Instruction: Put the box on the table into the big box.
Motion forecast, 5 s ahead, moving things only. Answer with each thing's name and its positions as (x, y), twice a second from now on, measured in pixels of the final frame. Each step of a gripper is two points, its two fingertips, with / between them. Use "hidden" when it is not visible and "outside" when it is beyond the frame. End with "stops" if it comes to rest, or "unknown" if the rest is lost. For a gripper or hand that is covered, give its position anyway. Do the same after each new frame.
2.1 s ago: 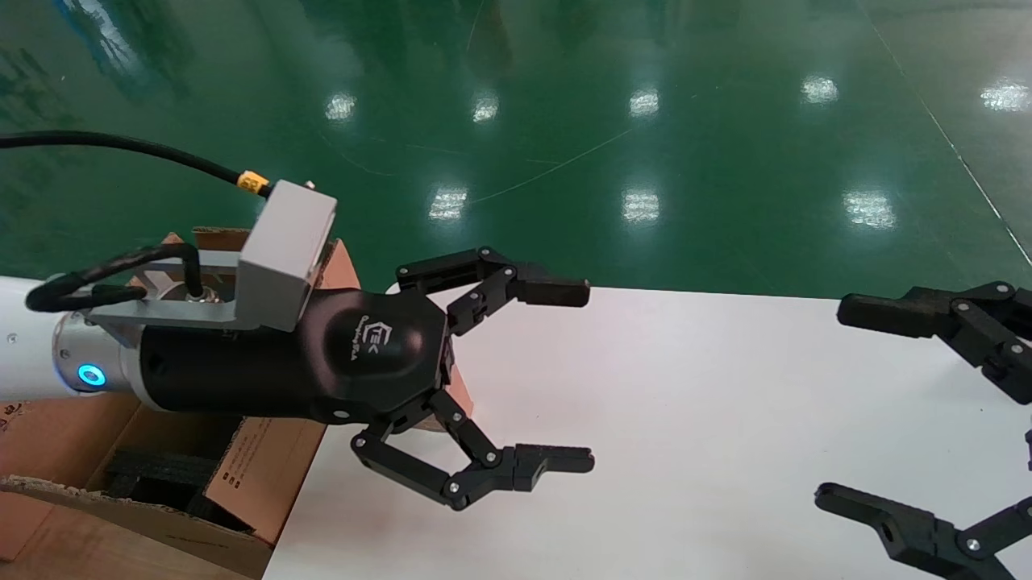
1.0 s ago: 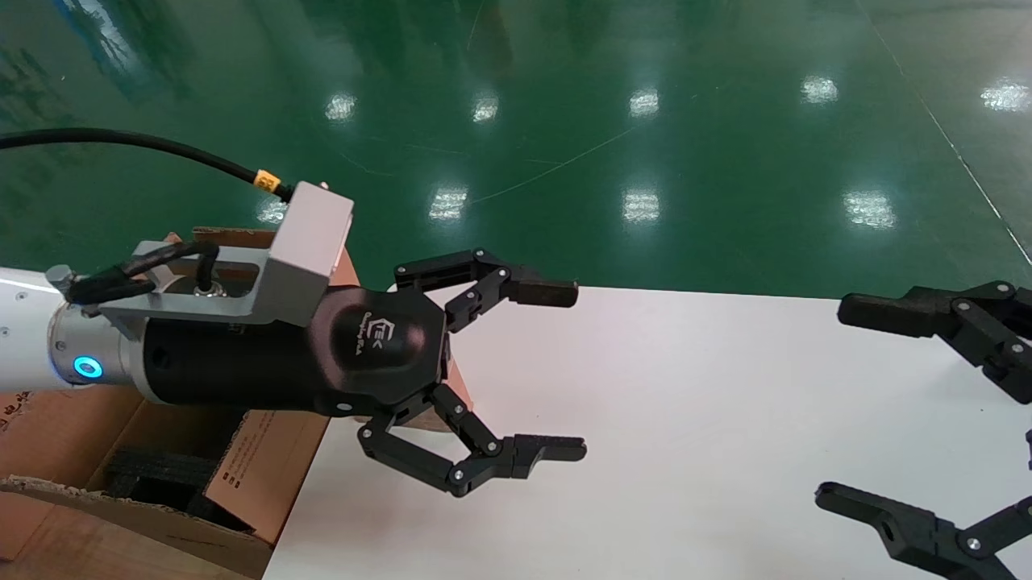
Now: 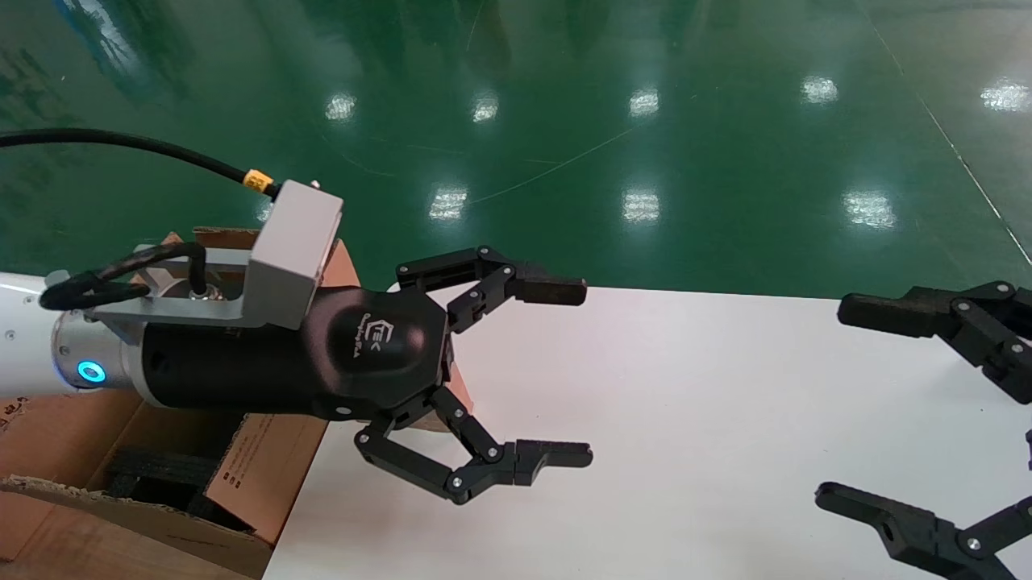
small brown cardboard box: (398, 367) (398, 367) (398, 367) (398, 367) (398, 367) (398, 367) (398, 367) (398, 367) (398, 367) (393, 359) (387, 295)
left gripper: (584, 292)/(590, 456) (586, 290)/(591, 457) (587, 289)/(593, 457) (586, 296)/(590, 463) (564, 316)/(567, 469) (476, 326)/(480, 435) (388, 290)/(395, 378) (375, 299)/(382, 378) (376, 299)/(383, 372) (373, 304)/(385, 354) (361, 252)/(380, 280)
right gripper: (840, 309)/(818, 495) (840, 309)/(818, 495) (840, 309)/(818, 495) (840, 309)/(818, 495) (840, 309)/(818, 495) (840, 309)/(818, 495) (840, 309)/(818, 495) (840, 309)/(818, 495) (833, 313)/(811, 485) (815, 331)/(797, 452) (799, 358)/(790, 413)

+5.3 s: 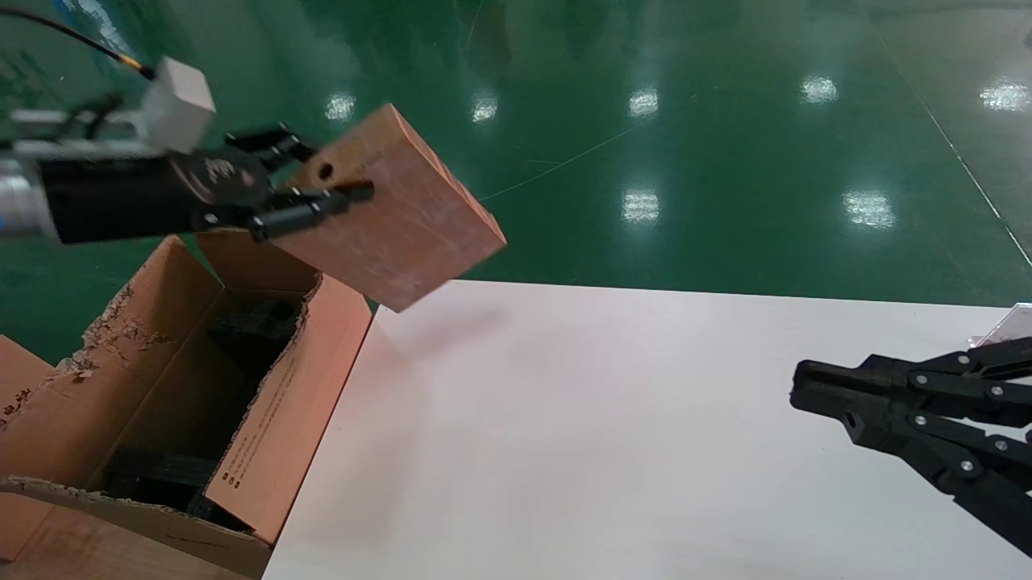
small brown cardboard box: (387, 209) (205, 203) (152, 275) (155, 320) (171, 357) (166, 350) (156, 332) (144, 350) (130, 359) (124, 360) (131, 367)
left gripper: (348, 164)/(372, 188) (158, 156)/(189, 177) (110, 231)/(140, 247) (117, 274)/(147, 289) (138, 309)/(167, 323) (134, 303)/(163, 316) (124, 287)/(153, 298) (112, 308)/(141, 319) (98, 319)/(126, 328) (91, 323)/(118, 330) (95, 334)/(123, 340)
right gripper: (795, 375)/(792, 395) (795, 379)/(793, 390) (795, 379)/(793, 390) (803, 358)/(794, 416) (812, 332)/(795, 448) (826, 319)/(805, 472) (840, 309)/(818, 495) stops

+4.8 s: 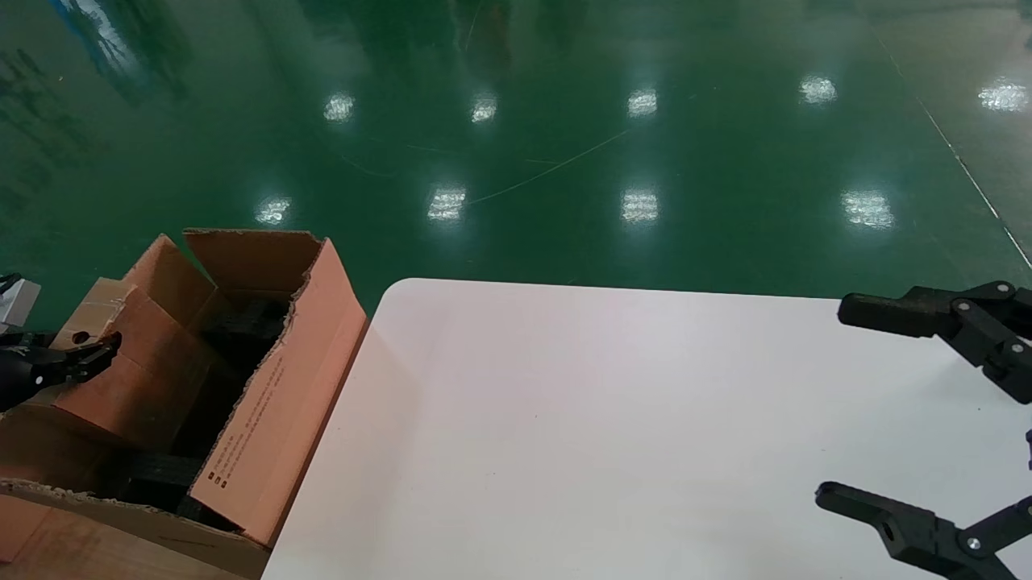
small brown cardboard box: (129, 366) (133, 369) (138, 373) (143, 378) (149, 385) (153, 384) (157, 381) (186, 390) (206, 398) stops
left gripper: (93, 332)/(121, 338) (98, 336)/(125, 343) (102, 341)/(130, 348) (108, 347)/(135, 356) (115, 357)/(142, 367) (103, 360)/(140, 373) (87, 361)/(136, 379) (122, 317)/(183, 344) (190, 273)/(257, 308) (292, 248)/(351, 284) (375, 253)/(426, 307)

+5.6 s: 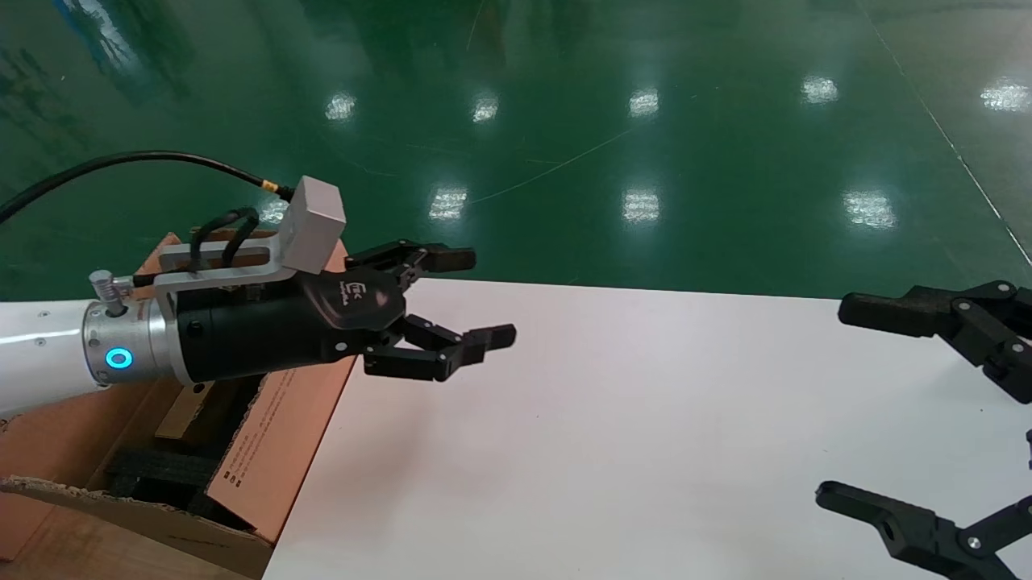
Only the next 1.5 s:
left gripper: (474, 258)/(514, 335) (516, 269)/(543, 380) (557, 280)/(572, 425) (590, 288)/(595, 461)

